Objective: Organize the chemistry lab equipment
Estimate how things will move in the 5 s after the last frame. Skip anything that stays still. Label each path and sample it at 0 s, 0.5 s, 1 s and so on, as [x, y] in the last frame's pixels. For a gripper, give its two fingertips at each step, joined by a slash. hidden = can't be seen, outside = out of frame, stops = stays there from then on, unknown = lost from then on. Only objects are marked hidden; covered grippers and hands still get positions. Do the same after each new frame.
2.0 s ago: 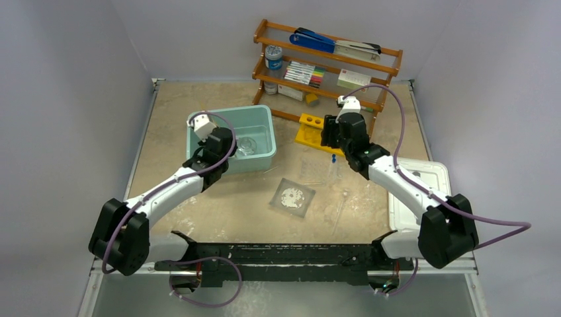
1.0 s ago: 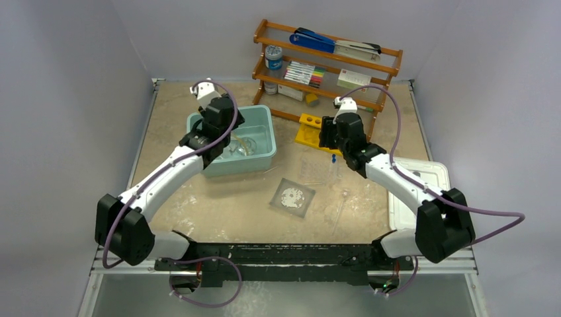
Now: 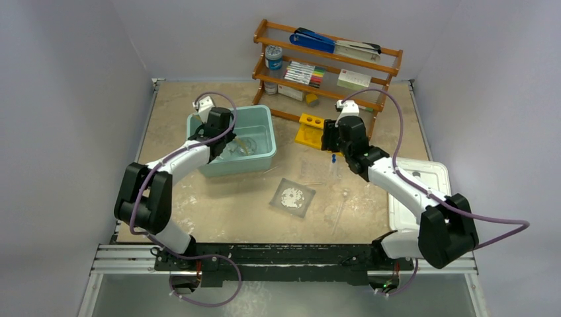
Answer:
wire gauze square with white centre: [292, 198] [292, 198] [292, 198] [292, 198] [292, 198] [292, 198] [294, 198] [279, 177] [248, 139] hidden hidden
robot's left gripper: [224, 134]/[228, 132] [228, 144]/[239, 137] [253, 131]/[269, 126] [279, 202]/[294, 202] [268, 204]/[282, 199] [267, 203]/[276, 198] [278, 199]/[279, 199] [282, 184]/[283, 184] [244, 131]/[245, 130] [231, 141]/[232, 141] [222, 145]/[228, 140]

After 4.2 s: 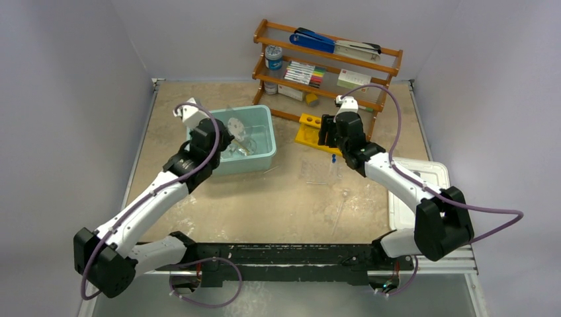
wire gauze square with white centre: [236, 129] hidden hidden hidden hidden [245, 144] stops
robot's left gripper: [225, 128]/[226, 127] [226, 142]/[227, 142] [220, 146]/[232, 137] [272, 136]/[291, 135] [323, 183]/[342, 189] [329, 197]/[345, 205] [337, 202]/[344, 206] [335, 201]/[338, 202] [320, 151]/[323, 152] [249, 108]/[252, 108] [242, 122]/[245, 121]
robot's right gripper: [320, 133]/[336, 132] [321, 136]/[336, 136] [327, 136]/[342, 136] [341, 129]/[357, 132] [366, 115]/[382, 121] [372, 119]/[388, 125] [370, 121]/[386, 127] [369, 121]/[386, 126] [367, 119]/[384, 124] [365, 119]/[381, 124] [361, 122]/[377, 126]

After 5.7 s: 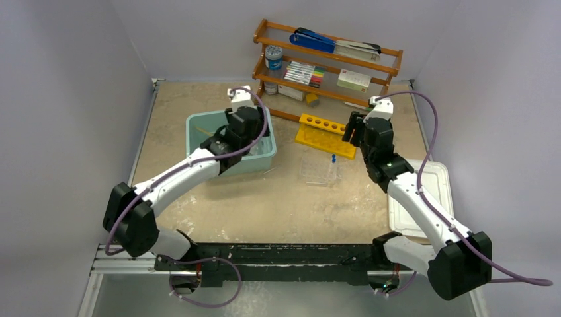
teal plastic bin: [231, 140] [227, 138] [217, 134] [213, 132] stops
wire gauze square with white centre: [245, 144] [245, 141] [238, 138] stops
thin wire test tube brush: hidden [237, 139] [228, 135] stops
robot's left gripper: [247, 124]/[265, 122] [293, 159]/[295, 160] [268, 149]/[274, 150] [270, 160]/[278, 164] [269, 167]/[277, 173] [274, 170]/[277, 173] [277, 166]/[279, 168] [284, 150]/[287, 152] [283, 146]/[285, 148] stops
robot's right gripper: [348, 125]/[366, 127] [345, 127]/[360, 128] [342, 135]/[359, 135] [342, 135]/[359, 136] [341, 136]/[358, 137] [341, 136]/[357, 137] [339, 136]/[355, 136] [317, 132]/[331, 130] [288, 142]/[299, 138] [284, 141]/[294, 137] [282, 140]/[290, 137]

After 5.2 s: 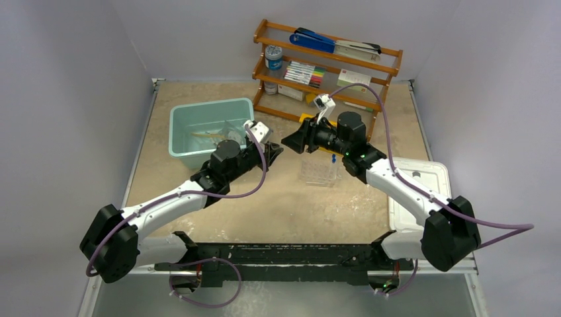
robot's left gripper: [280, 146]/[282, 148] [280, 146]/[282, 148] [280, 147]/[282, 149] [277, 145]/[283, 151] [268, 145]/[277, 151] [262, 142]/[273, 147] [262, 142]/[273, 147] [261, 145]/[271, 149] stops
robot's right gripper: [282, 140]/[290, 136] [279, 142]/[284, 139] [281, 141]/[283, 140] [283, 139]/[285, 138] [302, 127]/[304, 126] [340, 128]/[342, 128] [348, 129]/[350, 129] [345, 132]/[347, 132] [344, 126]/[347, 126] stops

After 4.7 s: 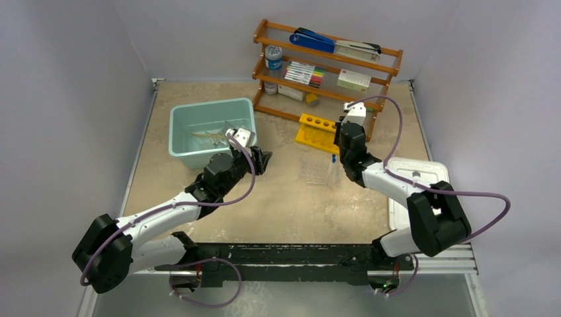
robot's left gripper: [260, 147]/[271, 152] [260, 147]/[271, 152] [260, 148]/[270, 152] [260, 148]/[270, 153] [260, 149]/[270, 153] [260, 149]/[270, 153] [298, 178]/[304, 185] [305, 188]/[311, 196] [310, 186]/[315, 194] [311, 184]/[316, 192] [314, 189]/[316, 192]
robot's right gripper: [342, 126]/[344, 126] [343, 124]/[346, 124] [342, 126]/[345, 126] [342, 129]/[344, 129] [341, 129]/[344, 129] [340, 129]/[347, 130] [344, 125]/[350, 126] [347, 126]/[354, 127] stops

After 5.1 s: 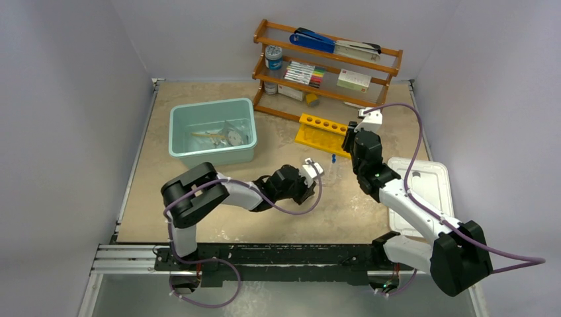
clear glass test tube: [316, 184] [316, 184] [316, 184] [316, 184] [322, 185] [334, 186] hidden hidden hidden hidden hidden
robot's left gripper: [311, 188]/[314, 192] [296, 178]/[297, 178] [295, 180]/[296, 180] [299, 181]/[300, 181] [309, 181]/[310, 182] [324, 186]/[325, 186] [335, 189]/[335, 190] [331, 198]/[334, 202] [345, 185]/[350, 193] [344, 191]/[348, 199] [346, 192]/[347, 195]
robot's right gripper: [348, 130]/[355, 131] [348, 130]/[355, 131] [350, 130]/[357, 130] [352, 136]/[359, 137] [353, 138]/[360, 139] [354, 138]/[360, 139] [355, 140]/[362, 141] [357, 139]/[364, 141] [362, 136]/[369, 137] [371, 132]/[378, 133] [373, 130]/[380, 132]

